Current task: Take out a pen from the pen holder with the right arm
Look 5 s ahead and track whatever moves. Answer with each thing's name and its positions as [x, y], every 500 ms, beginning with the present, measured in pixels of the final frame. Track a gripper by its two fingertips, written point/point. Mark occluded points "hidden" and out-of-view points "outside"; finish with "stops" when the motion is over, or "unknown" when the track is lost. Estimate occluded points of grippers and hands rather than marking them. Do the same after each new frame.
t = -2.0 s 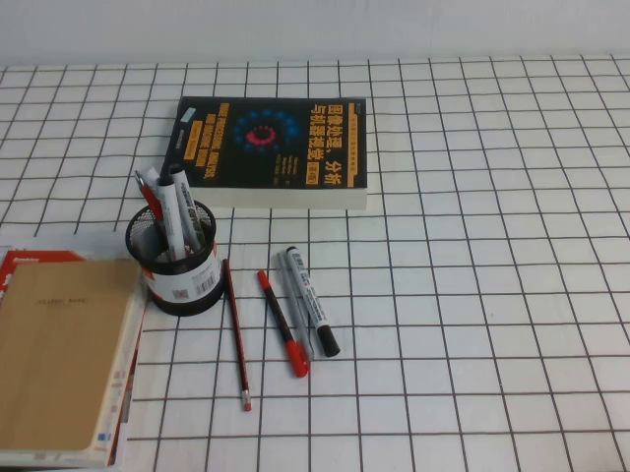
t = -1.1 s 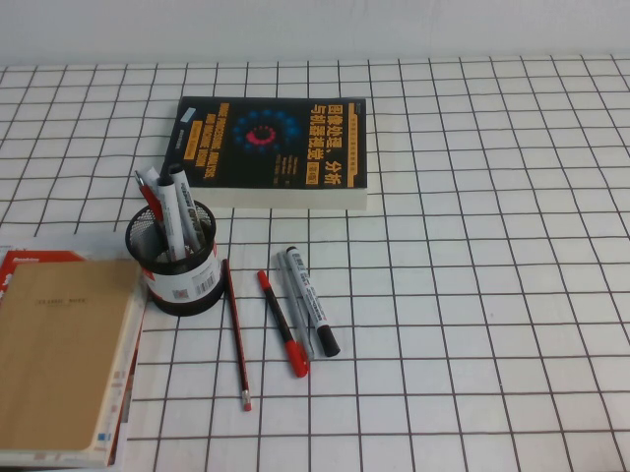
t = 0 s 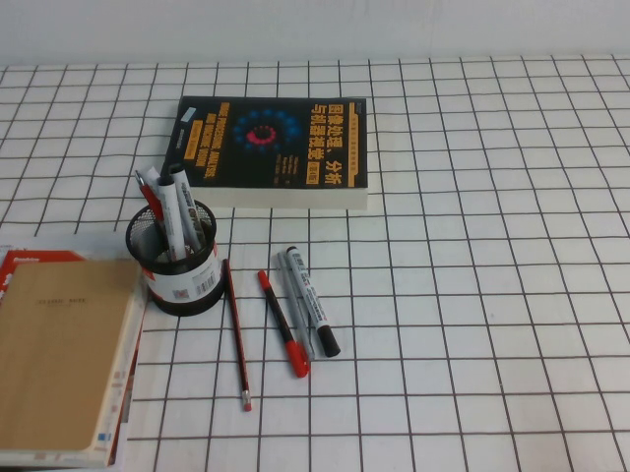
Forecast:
black robot gripper: outside outside outside [328, 282]/[327, 262] [200, 267]/[207, 234] [196, 237]/[209, 197] [163, 251]/[177, 208] [167, 251]/[181, 206] [160, 244]/[177, 203] [163, 237]/[177, 204] [163, 228]/[177, 201]

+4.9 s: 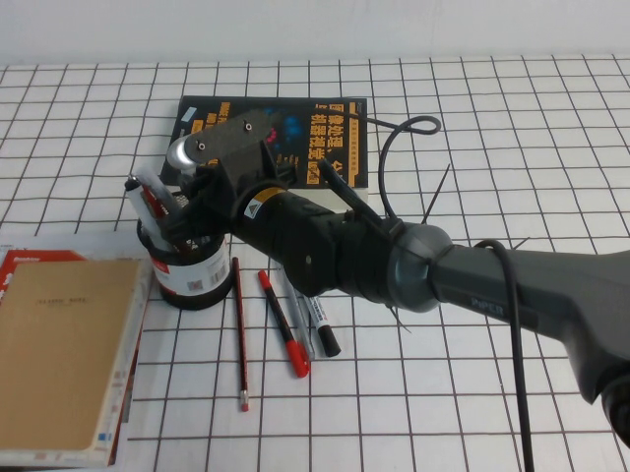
white marker with black cap: [196, 222] [193, 203] [199, 143] [286, 298] [267, 341] [268, 336] stops
black robot gripper: [164, 231]/[177, 205] [159, 216]/[175, 187] [157, 140]/[163, 88] [229, 234]/[257, 233] [217, 279]/[243, 277] [212, 275]/[240, 269] [285, 256]/[294, 245] [444, 359]/[447, 324] [558, 389]/[555, 333] [616, 391]/[610, 324] outside

